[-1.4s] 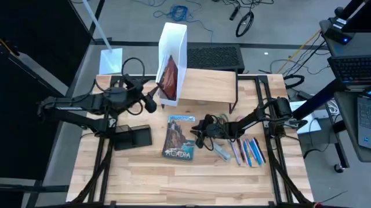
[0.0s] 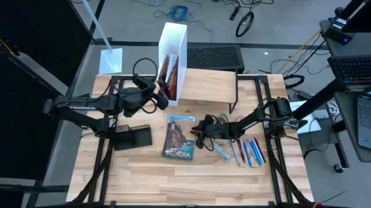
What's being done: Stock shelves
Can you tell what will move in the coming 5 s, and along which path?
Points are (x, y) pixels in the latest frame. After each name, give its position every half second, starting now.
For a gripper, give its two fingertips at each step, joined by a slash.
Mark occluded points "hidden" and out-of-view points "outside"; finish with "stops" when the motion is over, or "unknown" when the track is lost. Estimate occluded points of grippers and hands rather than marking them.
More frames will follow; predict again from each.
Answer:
Acadia book: (166, 75) (165, 72) (165, 70) (163, 72) (158, 83) (161, 122) (169, 134) (174, 136) (176, 137) (178, 139) (178, 140)
red canyon cover book: (172, 78) (172, 78) (173, 78) (172, 79) (169, 79) (167, 79) (164, 79) stops
left gripper: (159, 79)/(168, 85) (158, 77)/(164, 82) (157, 75)/(161, 78) (152, 78)/(153, 80) (139, 88)/(141, 91) (145, 117)/(146, 120) (157, 124)/(158, 127) (166, 124)/(166, 126) (169, 123)/(170, 126) (170, 124)/(169, 130) (165, 125)/(163, 136)
right gripper: (191, 128)/(190, 131) (191, 128)/(190, 131) (191, 128)/(190, 131) (191, 127)/(190, 130) (190, 124)/(188, 128) (198, 116)/(196, 120) (202, 112)/(201, 116) (204, 111)/(203, 115) (202, 116)/(202, 121) (201, 126)/(200, 131) (200, 135)/(200, 139)

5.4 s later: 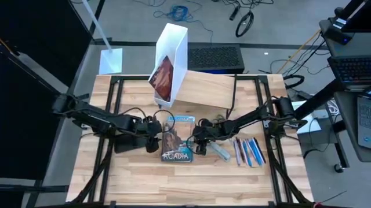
red canyon cover book: (162, 79) (162, 79) (162, 79) (162, 79) (162, 79) (162, 79) (161, 82) (161, 84) (163, 102) (166, 129) (170, 136)
left gripper: (165, 128)/(163, 139) (165, 127)/(163, 138) (161, 114)/(162, 125) (148, 86)/(156, 92) (150, 82)/(158, 88) (150, 81)/(158, 85) (149, 82)/(154, 86) (148, 83)/(150, 86) (152, 96)/(152, 99) (158, 118)/(158, 121) (163, 122)/(163, 125)
right gripper: (194, 138)/(193, 142) (192, 135)/(192, 140) (199, 124)/(198, 129) (198, 122)/(196, 127) (198, 123)/(196, 127) (198, 123)/(196, 127) (197, 124)/(195, 128) (197, 125)/(195, 129) (200, 125)/(198, 129) (205, 125)/(203, 129) (206, 120)/(205, 124)

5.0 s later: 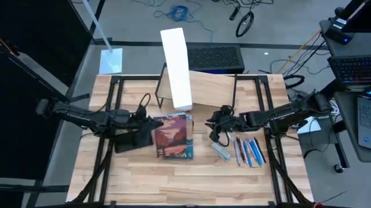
white magazine holder: (178, 68) (178, 68) (178, 68) (178, 68) (178, 68) (177, 69) (173, 74) (183, 68) (211, 66) (242, 67) (248, 75)
red canyon cover book: (170, 136) (174, 138) (175, 138) (181, 139) (185, 140) stops
left gripper: (163, 122)/(163, 125) (168, 125)/(168, 127) (169, 123)/(169, 125) (164, 123)/(167, 132) (160, 111)/(164, 121) (159, 109)/(163, 118) stops
right gripper: (206, 120)/(205, 124) (206, 120)/(205, 124) (206, 120)/(205, 124) (203, 106)/(197, 113) (193, 83)/(185, 91) (190, 79)/(182, 86) (189, 78)/(185, 80) (201, 68)/(199, 69) (226, 68)/(224, 68) (254, 70)/(252, 70) (259, 77)/(256, 77)

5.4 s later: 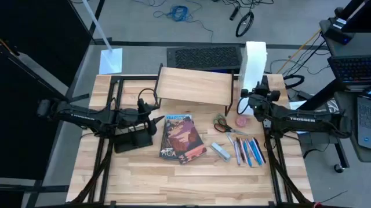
left gripper: (160, 107)/(165, 116) (160, 107)/(165, 116) (160, 107)/(165, 116) (160, 107)/(165, 116) (160, 107)/(165, 116) (159, 110)/(161, 115) (157, 113)/(157, 115) (154, 116)/(154, 118) (150, 119)/(150, 120) (147, 121)/(147, 123) (147, 121)/(147, 123)
right gripper: (261, 81)/(259, 81) (260, 83)/(256, 83) (264, 76)/(256, 76) (266, 69)/(256, 70) (263, 60)/(253, 63) (237, 88)/(232, 90) (217, 110)/(216, 113) (221, 113)/(220, 116) (224, 117)/(224, 118) (228, 119)/(227, 121) (230, 120)/(230, 122)

